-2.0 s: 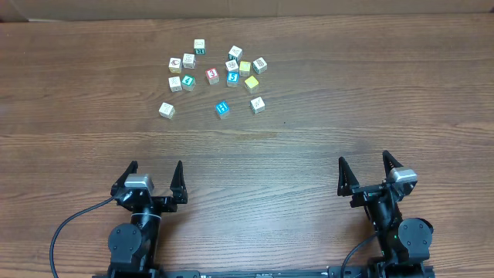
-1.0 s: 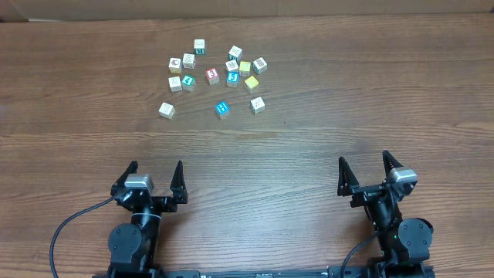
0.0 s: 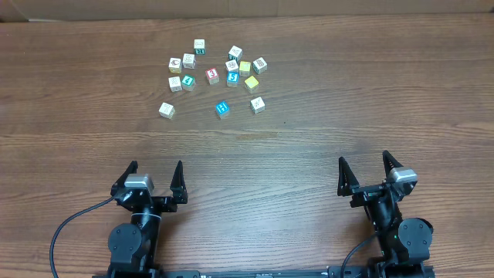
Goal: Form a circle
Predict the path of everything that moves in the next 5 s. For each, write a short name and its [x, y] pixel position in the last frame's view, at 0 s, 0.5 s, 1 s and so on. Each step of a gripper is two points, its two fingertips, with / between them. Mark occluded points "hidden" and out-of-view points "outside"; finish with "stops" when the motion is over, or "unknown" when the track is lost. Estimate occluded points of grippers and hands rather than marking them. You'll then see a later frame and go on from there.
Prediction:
robot's left gripper: [137, 162]/[177, 164] [137, 162]/[177, 164] [137, 162]/[177, 164] [137, 162]/[177, 164] [137, 162]/[177, 164] [130, 158]/[177, 169] [98, 143]/[159, 161] [128, 99]/[179, 104] [183, 110]/[183, 110] [188, 126]/[189, 125] [175, 127]/[211, 117]

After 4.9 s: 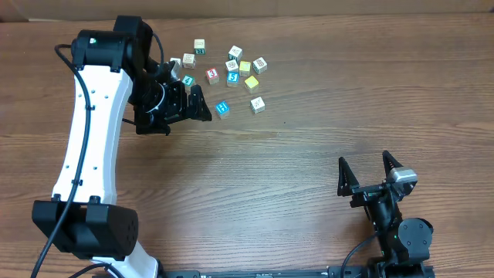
robot's left gripper: [173, 128]/[210, 118] [179, 125]/[216, 116] [214, 130]/[252, 127] [217, 139]/[255, 134] [215, 137]/[253, 131] [215, 137]/[253, 131] [224, 120]/[258, 103] [229, 101]/[260, 81] [205, 106]/[225, 85] [215, 109]/[236, 95] [215, 111]/[231, 100]

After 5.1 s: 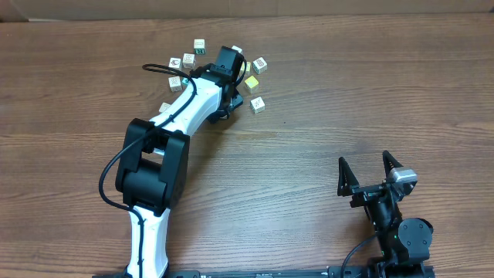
blue H letter block: hidden hidden [219, 117] [224, 129] [226, 135] [221, 134] stops
robot's left gripper: [215, 109]/[230, 99] [216, 109]/[222, 106] [207, 101]/[213, 98] [221, 126]/[226, 122] [220, 132]/[226, 128] [214, 131]/[221, 124] [210, 133]/[222, 121] [211, 130]/[222, 120] [186, 97]/[210, 69] [179, 85]/[204, 56] [183, 70]/[194, 58]

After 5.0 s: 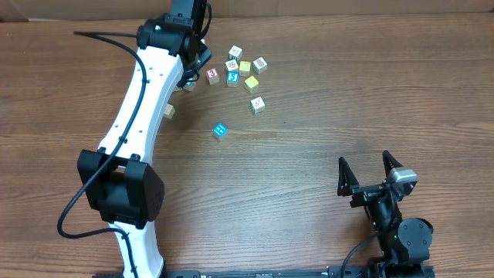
white wooden block: [167, 110] [167, 110] [167, 110] [167, 110] [167, 111] [168, 112] [168, 114] [165, 117] [175, 139] [207, 164] [214, 164]
robot's left gripper: [183, 70]/[194, 58] [140, 76]/[164, 58] [159, 101]/[177, 89] [166, 108]/[179, 100] [162, 111]/[176, 103] [160, 110]/[172, 102] [164, 108]/[169, 105] [160, 104]/[166, 102] [175, 133]/[181, 133] [206, 155]/[212, 157] [214, 154]/[219, 156]

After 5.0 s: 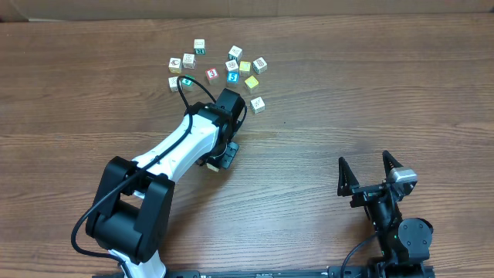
robot's left gripper: [214, 154]/[219, 156] [205, 154]/[223, 163] [208, 161]/[222, 167] [212, 163]/[219, 165] [215, 151]/[221, 154] [214, 149]/[222, 152] [211, 150]/[224, 152] [213, 152]/[221, 153] [212, 149]/[220, 149] [211, 149]/[221, 149] [209, 148]/[223, 146]

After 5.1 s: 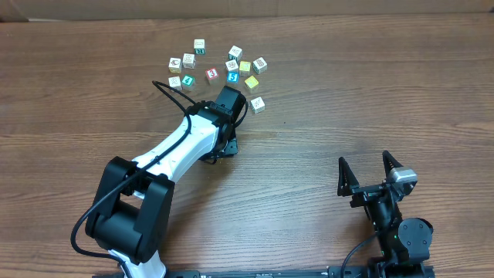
robot's left gripper: [210, 147]/[223, 146] [209, 147]/[219, 146] [209, 144]/[220, 143] [210, 144]/[219, 143] [210, 144]/[220, 142] [205, 144]/[225, 142] [202, 119]/[232, 114] [130, 99]/[164, 79] [116, 102]/[147, 79] stops
robot's right gripper: [342, 158]/[379, 153] [342, 158]/[379, 153] [342, 158]/[379, 153] [342, 158]/[379, 153] [342, 158]/[379, 153] [342, 158]/[379, 153] [342, 158]/[379, 153] [342, 158]/[379, 153] [342, 158]/[379, 153] [334, 162]/[370, 150] [349, 97]/[391, 93]

